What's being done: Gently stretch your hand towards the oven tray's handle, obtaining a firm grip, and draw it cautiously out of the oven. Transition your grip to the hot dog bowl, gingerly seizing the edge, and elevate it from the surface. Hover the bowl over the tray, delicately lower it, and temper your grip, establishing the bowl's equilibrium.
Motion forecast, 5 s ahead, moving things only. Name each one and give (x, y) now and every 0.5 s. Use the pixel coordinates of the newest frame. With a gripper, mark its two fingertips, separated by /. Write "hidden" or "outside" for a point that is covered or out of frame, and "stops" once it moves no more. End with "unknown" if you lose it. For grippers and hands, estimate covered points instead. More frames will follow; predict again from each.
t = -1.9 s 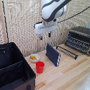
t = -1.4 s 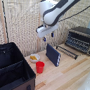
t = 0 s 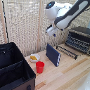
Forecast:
gripper: (61, 31)/(55, 36) (66, 29)/(60, 35) (69, 28)/(64, 34) (73, 27)/(68, 33) (74, 28)/(70, 35) (73, 30)/(70, 36) (74, 34)/(72, 40) (75, 37)/(72, 43) (79, 39)/(75, 45) (80, 41)/(76, 47) (80, 42)/(77, 46)

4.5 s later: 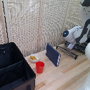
dark metal oven tray: (83, 40) (83, 40) (83, 40) (82, 40) (81, 40) (79, 41) (77, 41) stops
gripper: (80, 41)/(76, 47) (80, 42)/(77, 46) (79, 42)/(79, 43) (78, 42)/(78, 43) (76, 43)/(75, 43) (72, 44)/(72, 45) (72, 40)/(70, 43) (71, 33)/(67, 39) (67, 30)/(63, 36) (63, 28)/(57, 34) (57, 28)/(51, 33)

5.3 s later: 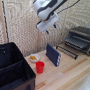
white bowl with hot dog: (35, 58) (35, 58) (35, 58) (35, 58) (35, 58) (35, 58) (35, 58) (35, 59) (33, 58) (31, 56) (29, 53)
gripper: (54, 29)/(48, 33) (50, 31)/(43, 35) (47, 36)/(40, 39) (44, 43)/(37, 46) (42, 49)/(36, 52) (41, 53)/(35, 56) (40, 56)/(34, 59) (40, 57)/(34, 60) (38, 57)/(36, 58) (35, 55)/(34, 55) (33, 52)/(33, 52)

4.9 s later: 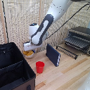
white bowl with hot dog: (29, 54) (29, 49) (30, 43) (34, 38) (40, 31) (49, 24) (56, 22) (65, 23) (72, 28) (74, 34) (76, 40)
gripper: (34, 53)/(33, 53) (33, 50)/(32, 50) (35, 44)/(35, 44) (40, 38)/(40, 38) (46, 30)/(46, 30) (54, 24)/(54, 24) (62, 23)/(62, 23) (70, 24)/(70, 24) (78, 29)/(78, 29) (82, 36)/(81, 36) (83, 42)/(82, 42)

